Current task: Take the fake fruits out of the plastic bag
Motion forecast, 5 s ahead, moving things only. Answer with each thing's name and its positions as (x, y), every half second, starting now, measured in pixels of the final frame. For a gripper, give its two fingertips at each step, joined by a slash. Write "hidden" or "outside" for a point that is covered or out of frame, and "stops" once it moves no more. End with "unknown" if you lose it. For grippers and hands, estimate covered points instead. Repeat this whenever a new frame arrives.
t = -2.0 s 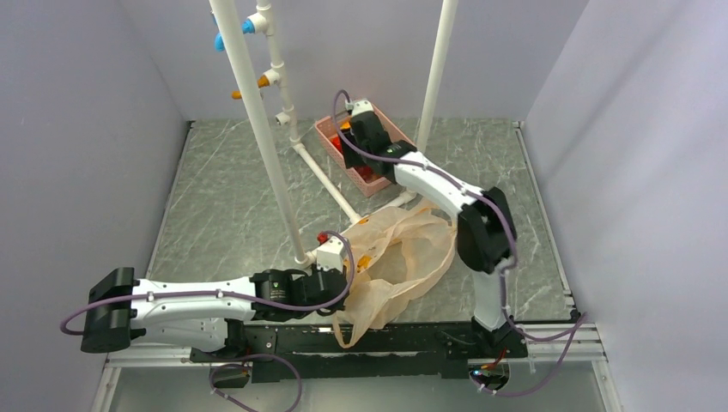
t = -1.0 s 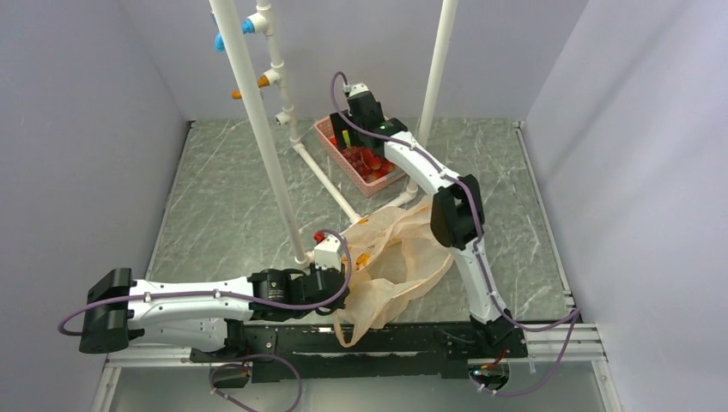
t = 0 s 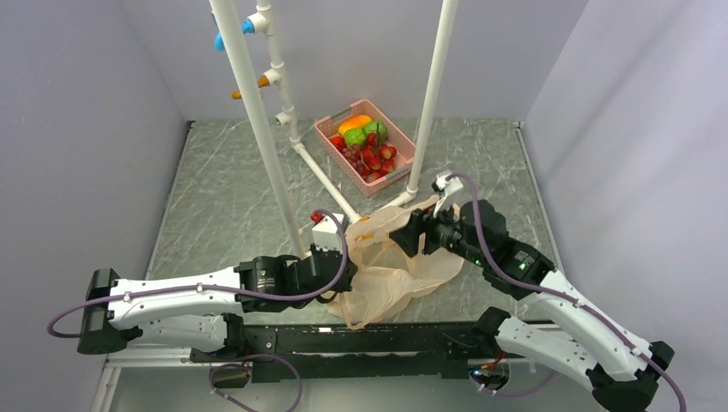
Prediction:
translucent beige plastic bag: (394, 261) (385, 261) (399, 251) (397, 260) (394, 271) (387, 273) (387, 271) (387, 269) (385, 269) stops
robot's left gripper: (356, 267)/(356, 267) (360, 246)/(360, 246) (427, 216)/(427, 216) (363, 277)/(363, 277) (359, 302)/(359, 302) (346, 310)/(346, 310) (352, 307)/(352, 307) stops
robot's right gripper: (390, 233)/(409, 222) (396, 250)/(413, 246) (417, 222)/(437, 223) (408, 249)/(434, 247) (389, 283)/(403, 278) (392, 279)/(410, 276) (385, 261)/(412, 255) (375, 256)/(401, 246) (379, 252)/(387, 249) (377, 254)/(395, 245) (370, 258)/(396, 243)

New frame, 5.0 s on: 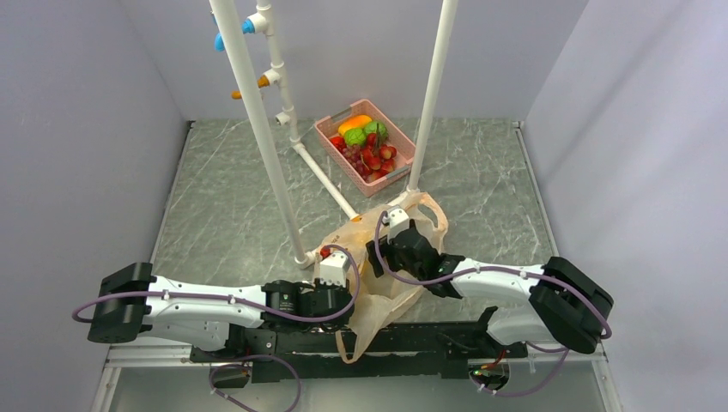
translucent beige plastic bag: (380, 267) (374, 265) (370, 265) (372, 264) (377, 266) (388, 265) (409, 263) (460, 246) (487, 240) (485, 237) (482, 236)
yellow oblong fake fruit: hidden hidden hidden (377, 258) (380, 267) (387, 267) (417, 228) (479, 216) (495, 214) (435, 215) hidden
robot's left gripper: (350, 306)/(350, 306) (350, 305)/(350, 305) (347, 305)/(347, 305) (346, 303)/(346, 303) (344, 301)/(344, 301) (352, 300)/(352, 300) (383, 295)/(383, 295) (438, 273)/(438, 273) (436, 255)/(461, 265) (376, 274)/(397, 288) (319, 297)/(336, 312)
robot's right gripper: (369, 257)/(396, 242) (359, 251)/(384, 231) (354, 253)/(373, 235) (355, 248)/(370, 234) (365, 276)/(377, 263) (370, 273)/(381, 258) (393, 223)/(410, 211) (474, 198)/(494, 196) (479, 202)/(501, 200) (420, 203)/(443, 199) (370, 186)/(391, 181)

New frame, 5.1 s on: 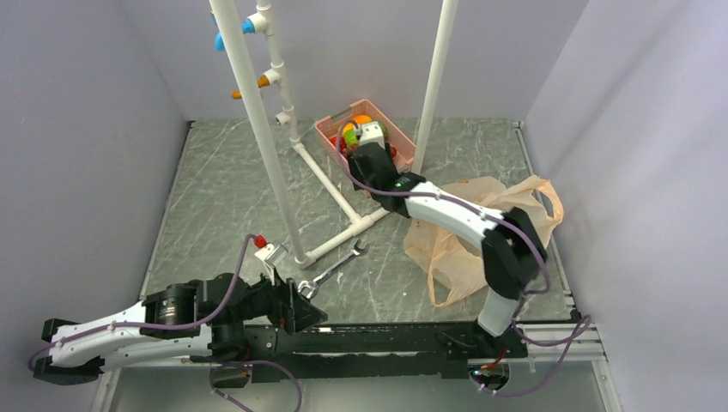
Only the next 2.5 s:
robot's left gripper: (310, 301)/(327, 315) (299, 305)/(319, 319) (299, 305)/(320, 319) (288, 296)/(306, 308) (249, 246)/(264, 261) (308, 213)/(337, 235)
robot's right gripper: (360, 173)/(380, 168) (354, 155)/(371, 149) (351, 157)/(378, 146) (355, 169)/(387, 157) (435, 188)/(475, 182) (483, 195)/(525, 197)

